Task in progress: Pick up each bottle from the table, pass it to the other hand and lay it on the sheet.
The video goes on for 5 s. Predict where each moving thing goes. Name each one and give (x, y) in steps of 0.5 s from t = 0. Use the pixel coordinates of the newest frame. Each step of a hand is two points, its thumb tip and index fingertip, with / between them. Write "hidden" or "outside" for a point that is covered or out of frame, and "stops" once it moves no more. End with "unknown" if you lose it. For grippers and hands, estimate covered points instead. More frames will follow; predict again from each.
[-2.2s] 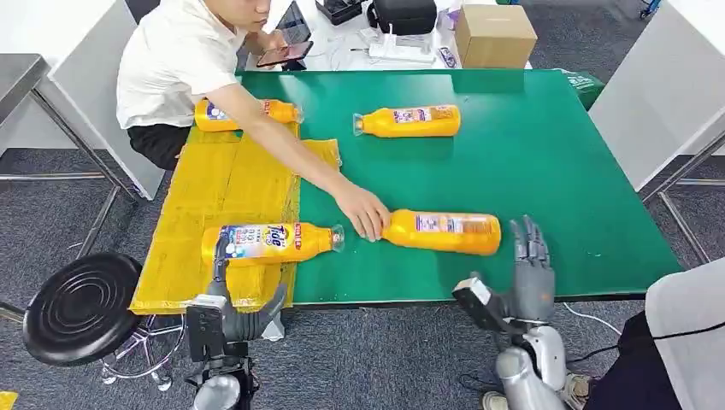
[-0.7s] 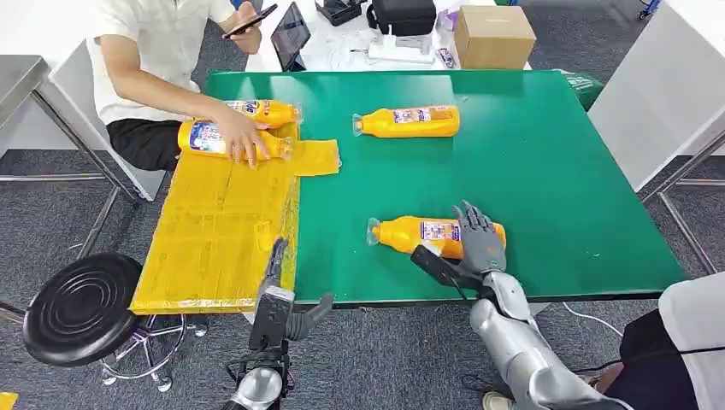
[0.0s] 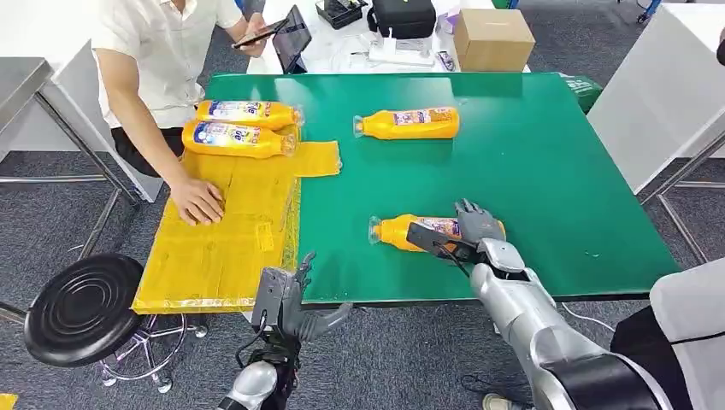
orange detergent bottle: (441, 234) (442, 230) (434, 228) (403, 222) (356, 231) (318, 255) (318, 259) (317, 255) (314, 249) (269, 222) (256, 188)
left robot hand: (350, 305)/(313, 254) (351, 304)/(314, 249) (343, 287)/(301, 233) (338, 275)/(293, 219) (343, 284)/(304, 231) (346, 285)/(303, 235) (342, 276)/(303, 240) (339, 270)/(299, 238) (336, 264)/(294, 233) (294, 234)/(242, 209) (277, 210)/(256, 163)
right robot hand: (436, 241)/(457, 204) (441, 246)/(454, 213) (437, 248)/(443, 213) (405, 253)/(411, 214) (356, 268)/(376, 225) (331, 291)/(342, 244) (331, 296)/(342, 248) (326, 296)/(339, 237) (321, 296)/(335, 223) (387, 275)/(398, 211) (464, 269)/(521, 183)
human hand (person in white shirt) on the left: (221, 196)/(223, 213) (221, 196)/(223, 213) (219, 196)/(222, 214) (217, 197)/(220, 214) (216, 195)/(220, 212) (216, 195)/(220, 212) (216, 195)/(220, 212) (216, 195)/(220, 212) (216, 195)/(220, 212) (215, 196)/(217, 214) (201, 196)/(196, 211)

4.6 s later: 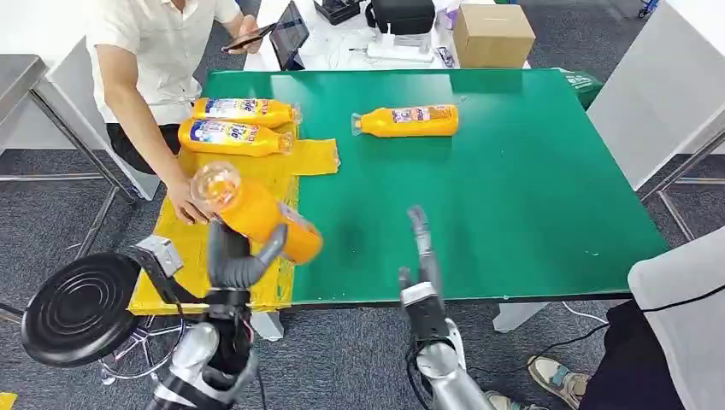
orange detergent bottle: (258, 215) (256, 181) (258, 203) (259, 224) (261, 241) (261, 241) (261, 241) (261, 241) (261, 241) (261, 241) (239, 183)
orange detergent bottle: (409, 121) (409, 121) (409, 121) (409, 121) (409, 121) (409, 121) (409, 121) (417, 130) (432, 229) stops
left robot hand: (283, 227)/(229, 203) (275, 206)/(263, 153) (287, 220)/(275, 171) (299, 234)/(287, 189) (309, 244)/(299, 204) (307, 242)/(296, 183) (277, 230)/(233, 181) (230, 228)/(155, 194) (230, 232)/(142, 202) (253, 238)/(168, 199) (273, 236)/(195, 193)
right robot hand: (403, 270)/(413, 208) (479, 268)/(548, 177) (461, 273)/(522, 180) (443, 278)/(496, 183) (428, 282)/(476, 186) (430, 269)/(475, 190) (423, 265)/(464, 200) (470, 266)/(494, 208) (488, 251)/(505, 196) (457, 249)/(473, 194) (436, 246)/(451, 203)
human hand (person in white shirt) on the left: (214, 196)/(216, 214) (197, 196)/(191, 211) (197, 197)/(192, 212) (197, 198)/(193, 214) (197, 198)/(193, 215) (218, 173)/(213, 188) (315, 122)/(320, 140) (392, 127)/(379, 147) (387, 219)/(375, 237) (341, 202)/(338, 227) (273, 171)/(264, 198)
human hand (person in white shirt) on the right: (253, 20)/(259, 36) (253, 19)/(259, 35) (253, 20)/(259, 35) (253, 20)/(259, 35) (253, 20)/(260, 35) (256, 20)/(263, 34) (266, 27)/(273, 41) (282, 34)/(289, 50) (291, 37)/(297, 52) (289, 29)/(294, 44) (275, 25)/(281, 41)
second person's hand: outside (634, 68)/(617, 87) outside outside outside outside outside outside (674, 17)/(664, 1) (640, 56)/(616, 36) (638, 62)/(630, 36)

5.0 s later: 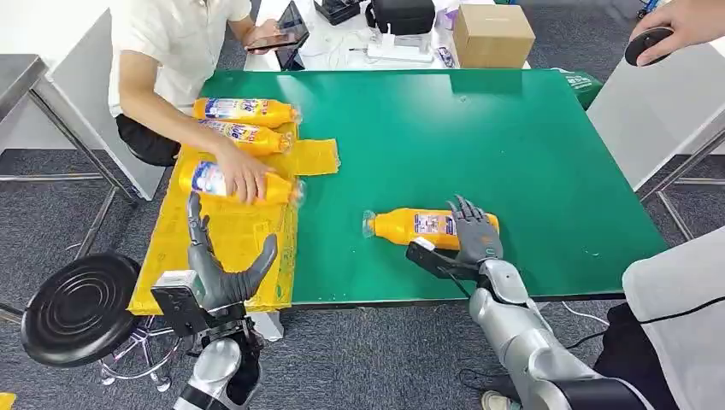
orange detergent bottle: (239, 183) (232, 164) stops
orange detergent bottle: (434, 228) (439, 221) (441, 221) (408, 215) (362, 223) (328, 240) (305, 245) (299, 242) stops
left robot hand: (273, 236)/(195, 193) (287, 239)/(215, 193) (289, 240)/(218, 193) (295, 252)/(244, 212) (298, 259)/(258, 219) (311, 265)/(267, 220) (332, 277)/(285, 233) (334, 275)/(287, 234) (329, 262)/(281, 229) (324, 258)/(275, 226) (323, 258)/(272, 225)
right robot hand: (436, 246)/(451, 203) (452, 241)/(467, 207) (454, 242)/(468, 209) (411, 252)/(432, 214) (364, 271)/(388, 226) (337, 287)/(360, 238) (323, 290)/(344, 242) (319, 288)/(337, 239) (316, 289)/(337, 238) (313, 291)/(334, 239) (310, 294)/(328, 233)
human hand (person in white shirt) on the left: (273, 171)/(264, 198) (219, 181)/(212, 199) (202, 200)/(196, 215) (195, 206)/(190, 220) stops
human hand (person in white shirt) on the right: (275, 25)/(281, 41) (258, 14)/(265, 29) (256, 19)/(263, 35) (253, 22)/(260, 39) stops

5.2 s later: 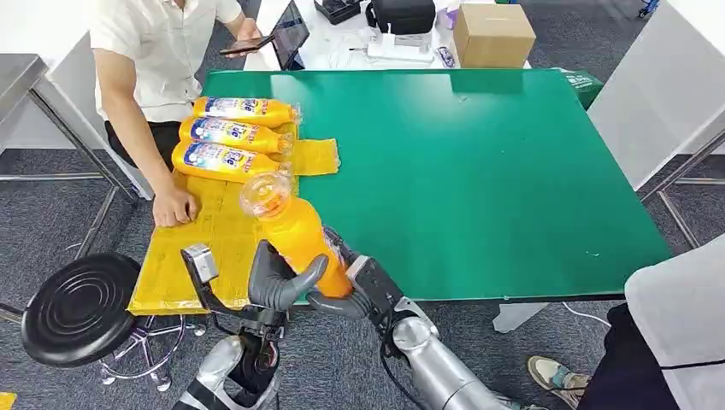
orange detergent bottle: (301, 238) (198, 211) (193, 210) (228, 219) (249, 233) (259, 241) stops
left robot hand: (324, 257)/(272, 224) (237, 223)/(162, 211) (218, 229)/(160, 193) (245, 232)/(229, 195) (268, 234)/(256, 192) (282, 243)/(275, 201) (294, 254)/(284, 205) (307, 265)/(291, 207) (319, 275)/(298, 210) (302, 267)/(253, 215) (287, 264)/(225, 223)
right robot hand: (309, 296)/(325, 229) (412, 263)/(421, 215) (424, 261)/(441, 208) (410, 247)/(427, 195) (407, 243)/(423, 193) (408, 244)/(422, 195) (416, 248)/(433, 197) (427, 252)/(447, 199) (437, 256)/(461, 200) (421, 263)/(443, 206) (421, 280)/(450, 219)
human hand (person in white shirt) on the left: (196, 205)/(190, 220) (194, 205)/(188, 220) (185, 208)/(175, 224) (175, 216)/(162, 232) (174, 220)/(162, 232) (174, 222)/(163, 232) (175, 222)/(163, 232) (175, 222)/(163, 232) (176, 222)/(163, 232) (175, 222)/(163, 232) (204, 124)/(200, 136)
human hand (person in white shirt) on the right: (253, 25)/(259, 42) (253, 26)/(259, 43) (253, 25)/(259, 42) (254, 26)/(260, 42) (258, 32)/(266, 46) (257, 29)/(267, 44) (256, 28)/(266, 44) (256, 28)/(265, 45) (256, 28)/(264, 46) (254, 27)/(262, 46) (236, 12)/(227, 26)
second person's hand: outside outside (668, 83)/(646, 96) (641, 106)/(618, 117) (640, 125)/(617, 136) (677, 102)/(657, 111) outside outside outside outside outside

